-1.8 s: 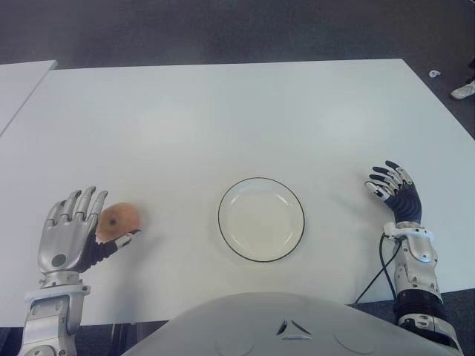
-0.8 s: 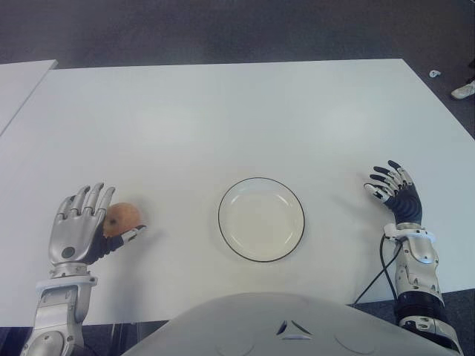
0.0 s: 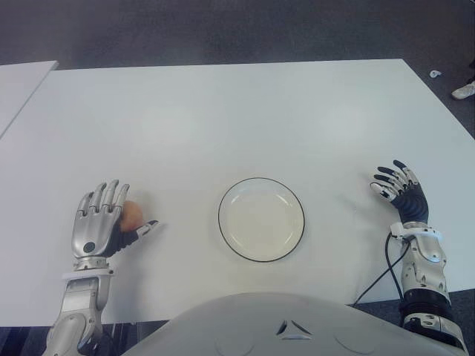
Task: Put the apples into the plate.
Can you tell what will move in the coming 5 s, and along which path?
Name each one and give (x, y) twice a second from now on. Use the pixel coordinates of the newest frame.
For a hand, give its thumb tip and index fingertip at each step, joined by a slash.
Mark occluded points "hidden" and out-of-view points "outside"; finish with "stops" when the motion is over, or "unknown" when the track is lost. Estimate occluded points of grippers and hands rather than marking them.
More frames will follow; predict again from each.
red-yellow apple: (122, 220) (123, 217) (125, 214) (125, 213) (125, 213) (124, 213) (123, 213) (122, 214) (125, 215) (126, 209) (125, 202)
left robot hand: (157, 221)/(128, 185) (159, 218)/(128, 182) (160, 214)/(126, 179) (160, 215)/(129, 188) (160, 217)/(131, 191) (158, 216)/(130, 192) (157, 217)/(129, 192) (157, 217)/(129, 193) (160, 220)/(133, 194) (161, 217)/(134, 188) (162, 211)/(135, 179)
right robot hand: (371, 184)/(394, 161) (380, 180)/(400, 160) (387, 177)/(405, 159) (390, 177)/(410, 161) (391, 176)/(409, 161) (392, 175)/(410, 160) (391, 175)/(410, 161) (391, 175)/(410, 161) (387, 174)/(407, 160) (385, 175)/(404, 160) (382, 175)/(402, 159)

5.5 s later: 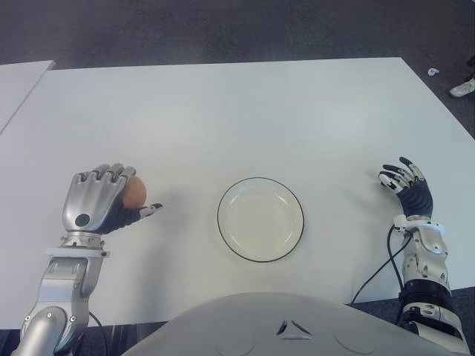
red-yellow apple: (125, 194) (162, 173) (200, 158) (225, 155) (246, 158) (250, 168) (254, 178) (256, 187) (255, 193) stops
left robot hand: (162, 205)/(135, 171) (196, 187)/(173, 150) (230, 176)/(213, 136) (252, 177)/(241, 135) (271, 182)/(265, 139) (274, 193)/(269, 149) (278, 203)/(272, 160) (280, 212)/(274, 168) (281, 217)/(273, 173) stops
right robot hand: (379, 175)/(400, 158) (368, 177)/(390, 157) (361, 180)/(385, 159) (355, 185)/(381, 162) (350, 190)/(377, 165) (351, 189)/(379, 164) (353, 189)/(381, 163) (353, 190)/(381, 164) (353, 187)/(383, 163) (354, 185)/(382, 161) (354, 181)/(380, 159)

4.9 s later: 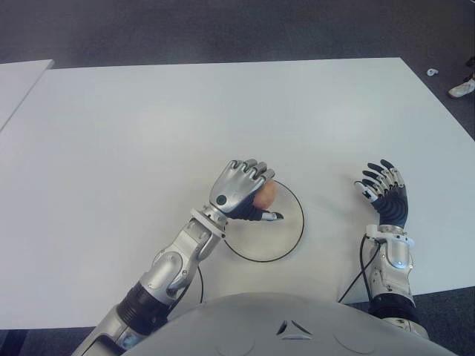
red-yellow apple: (258, 194) (252, 190) (249, 191) (246, 202) (241, 218) (241, 215) stops
left robot hand: (283, 217)/(274, 173) (281, 215)/(276, 161) (280, 214)/(275, 156) (280, 212)/(274, 154) (280, 209)/(274, 150) (280, 208)/(273, 149) (279, 206)/(272, 148) (246, 198)/(236, 143) (215, 186)/(189, 158) (194, 186)/(170, 170) (188, 193)/(162, 178)
right robot hand: (355, 182)/(381, 160) (353, 176)/(379, 154) (353, 175)/(379, 154) (353, 174)/(379, 153) (353, 173)/(379, 152) (354, 167)/(377, 148) (355, 161)/(376, 143) (355, 161)/(374, 142) (355, 162)/(374, 142) (348, 168)/(367, 144) (335, 181)/(352, 153)

